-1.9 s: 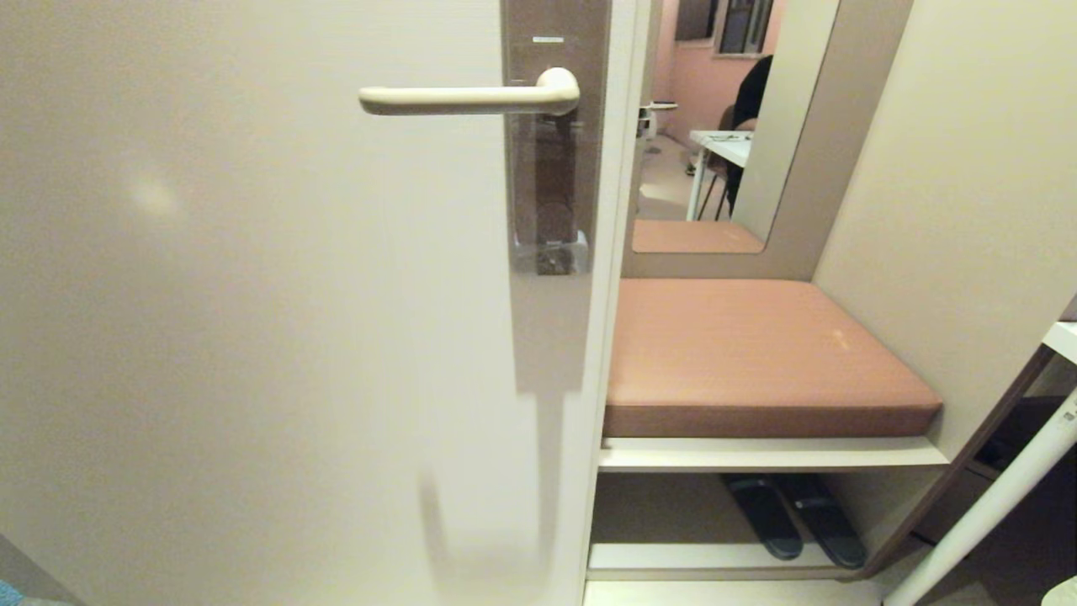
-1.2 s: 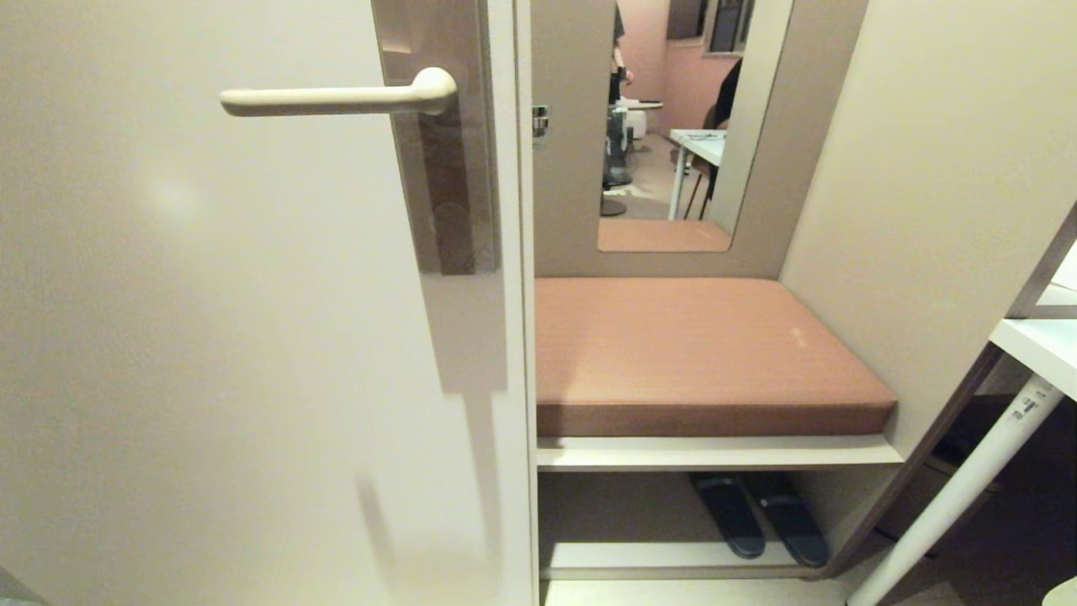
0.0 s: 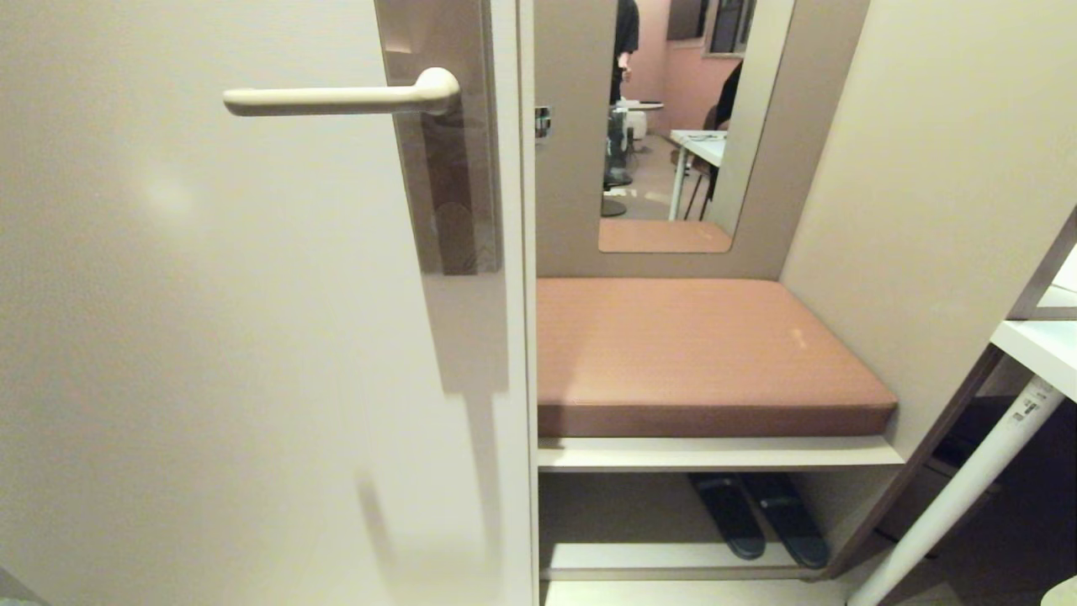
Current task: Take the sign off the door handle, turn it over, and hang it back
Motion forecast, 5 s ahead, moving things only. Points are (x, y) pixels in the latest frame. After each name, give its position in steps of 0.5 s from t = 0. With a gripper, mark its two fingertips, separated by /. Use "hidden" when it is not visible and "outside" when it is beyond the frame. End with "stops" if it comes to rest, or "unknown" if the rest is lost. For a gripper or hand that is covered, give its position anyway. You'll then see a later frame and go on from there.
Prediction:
white door hanger sign: hidden hidden hidden hidden hidden hidden (1073, 337) (1070, 279) (1044, 229) (1000, 203) (959, 197)
robot's left gripper: outside outside outside outside outside (75, 498)/(76, 500) (252, 372)/(252, 374) (393, 355)/(393, 357) (473, 401)/(473, 404) (499, 439)/(500, 443) (515, 341)/(551, 439)
robot's right gripper: outside outside outside outside outside outside outside outside (1066, 321)/(1061, 318) (982, 335)/(976, 332) (946, 353)/(940, 349)

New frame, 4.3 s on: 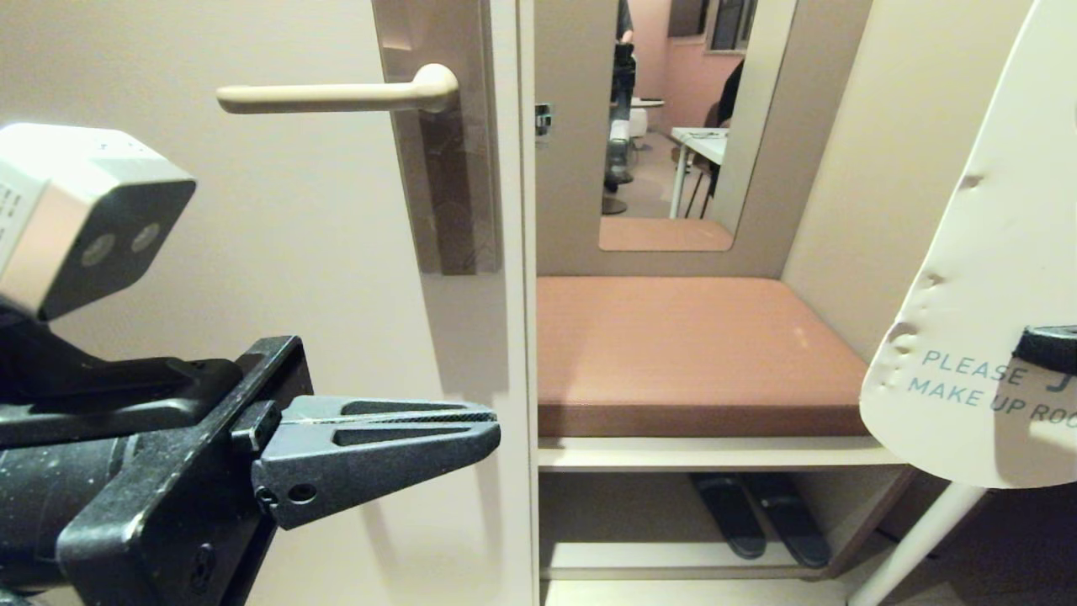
white door hanger sign: (1020, 205) (978, 199) (937, 193) (888, 188) (807, 185) (727, 183) (677, 199) (666, 213) (650, 234) (631, 259) (628, 273)
robot's left gripper: (495, 429)/(496, 432) (499, 390)/(518, 451) (544, 356)/(601, 503) (610, 392)/outside (649, 385)/outside (666, 397)/outside (666, 390)/outside (655, 408)/outside (657, 405)/outside (655, 407)/outside (683, 467)/(739, 581)
robot's right gripper: (1014, 326)/(1009, 322) (962, 352)/(957, 348) (895, 329)/(889, 325) (835, 341)/(829, 337) (763, 352)/(758, 347) (655, 347)/(651, 341) (592, 393)/(590, 386) (590, 401)/(588, 394) (575, 442)/(573, 433) (563, 459)/(561, 450) (560, 470)/(558, 461)

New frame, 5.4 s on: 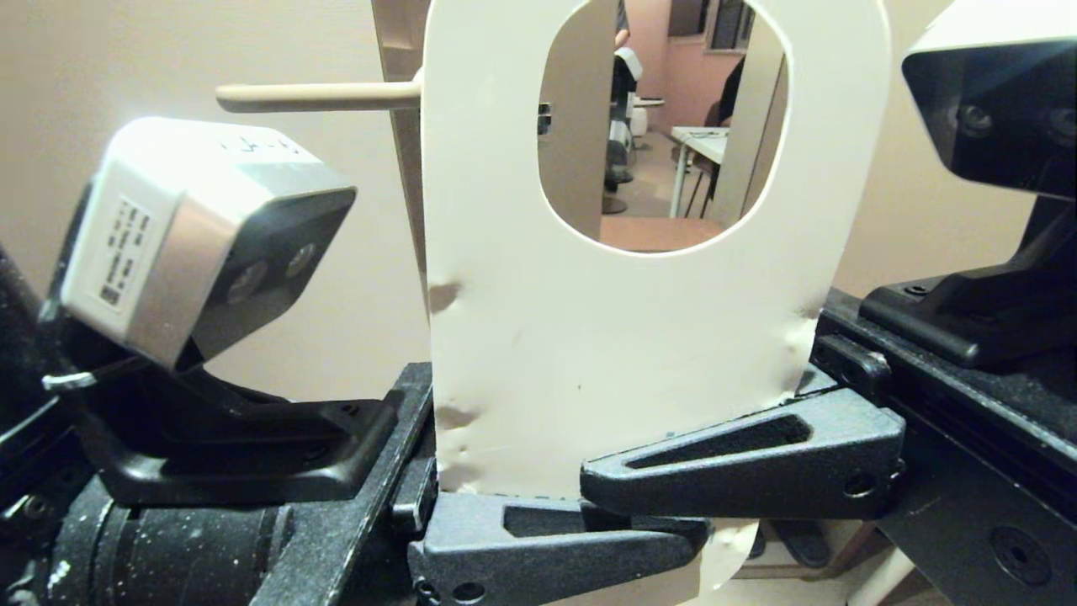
white door hanger sign: (634, 283) (622, 297) (629, 321) (572, 306) (494, 280) (413, 324) (313, 389) (257, 448) (199, 479) (154, 488) (139, 483)
robot's left gripper: (702, 516)/(706, 525) (693, 536)/(697, 545) (692, 560)/(696, 570) (638, 531)/(641, 539) (577, 459)/(579, 465) (518, 494)/(519, 500) (449, 548)/(449, 555) (414, 599)/outside outside outside outside
robot's right gripper: (559, 478)/(557, 469) (559, 488)/(551, 432) outside/(550, 383) outside/(599, 377) (865, 589)/(709, 331) (933, 454)/(861, 357) (948, 453)/(947, 451) (1035, 562)/(1036, 561) outside outside outside

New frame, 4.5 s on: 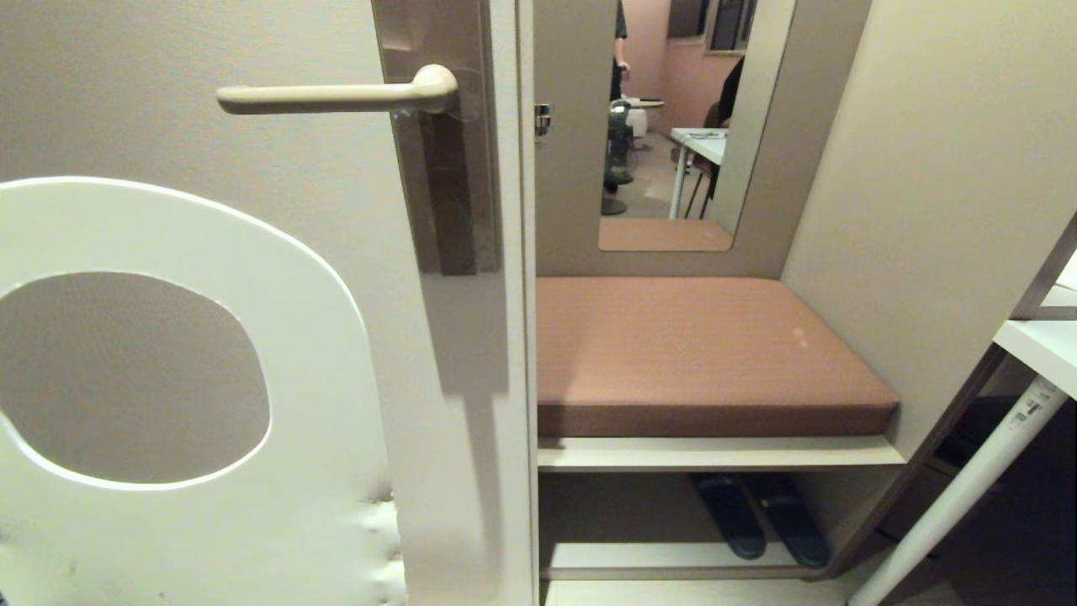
white door hanger sign: (155, 488) (140, 483) (124, 478) (112, 451) (106, 381) (100, 311) (108, 254) (139, 214) (168, 179) (191, 172) (209, 168)
robot's left gripper: outside outside outside outside (312, 543)/(312, 550) (255, 406)/(256, 409) (212, 330)/(214, 330) (224, 270)/(227, 270) (246, 256)/(249, 257) (259, 252)/(261, 252) (271, 242)/(274, 242)

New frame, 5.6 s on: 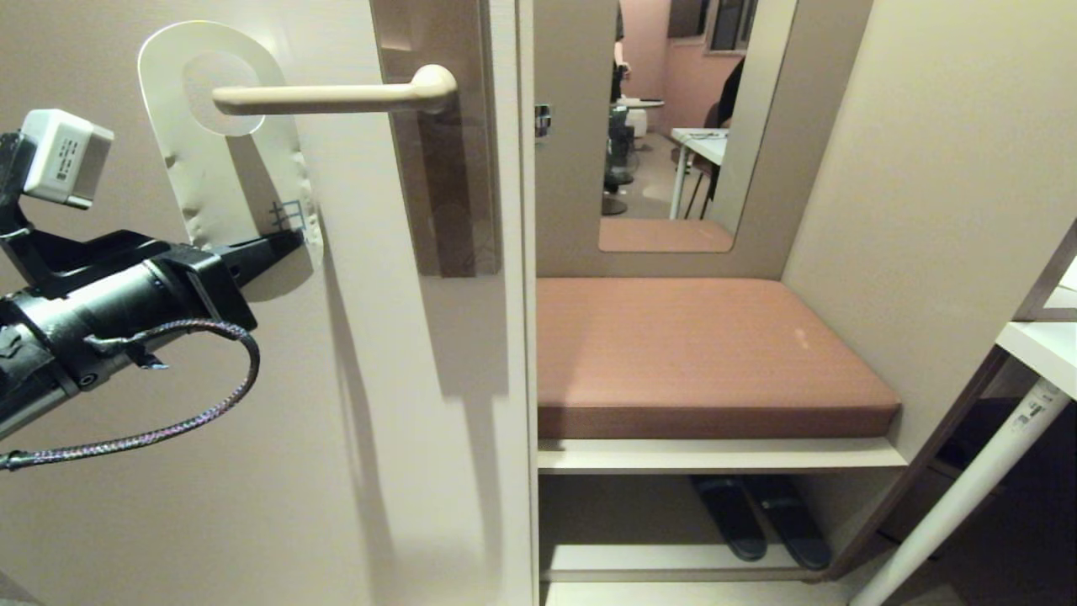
white door hanger sign: (227, 160) (273, 163) (297, 183) (312, 196) (322, 183) (333, 157) (349, 157) (369, 180) (363, 189) (356, 194) (355, 194)
robot's left gripper: (295, 239)/(297, 239) (327, 243)/(329, 244) (336, 253)/(339, 254) (363, 275)/(366, 277) (385, 283)/(388, 284) (387, 244)/(389, 245) (404, 234)/(407, 234) (421, 262)/(424, 263) (419, 268)/(422, 270) (394, 268)/(452, 294) (363, 271)/(450, 309)

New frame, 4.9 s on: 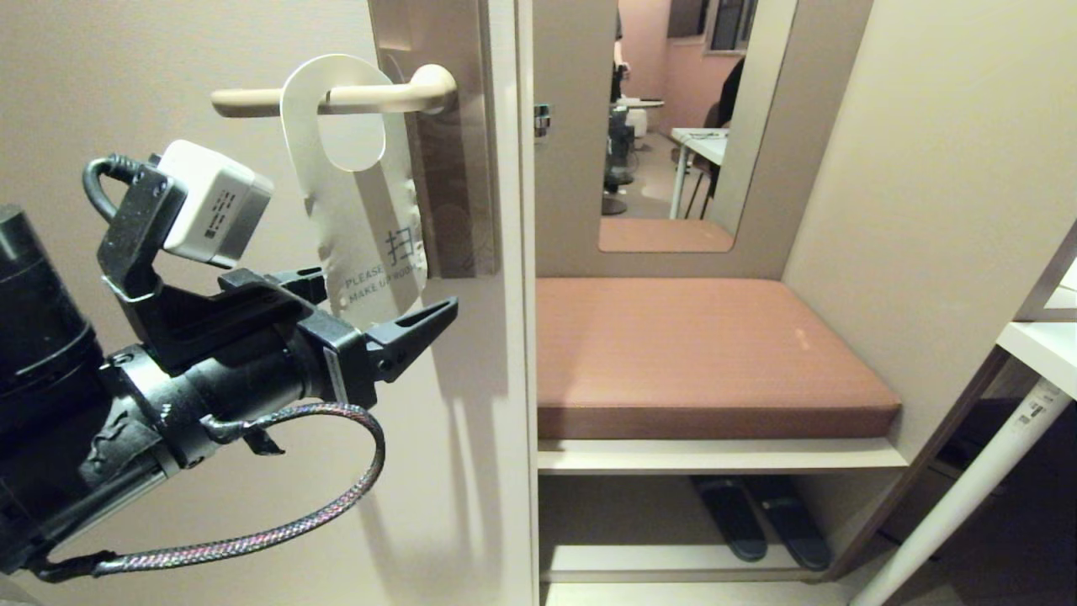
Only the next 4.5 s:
white door hanger sign: (355, 194) (356, 194) (356, 194) (355, 194) (353, 194) (353, 194) (355, 194) (368, 191) (383, 187) (385, 190)
robot's left gripper: (368, 269)/(453, 306) (300, 302)/(397, 349) (270, 306)/(373, 355) (269, 288)/(302, 296) (280, 235)/(282, 236) (325, 235)/(327, 235) (351, 241)/(353, 241) (387, 234)/(389, 234) (409, 244)/(411, 244) (391, 241)/(393, 241)

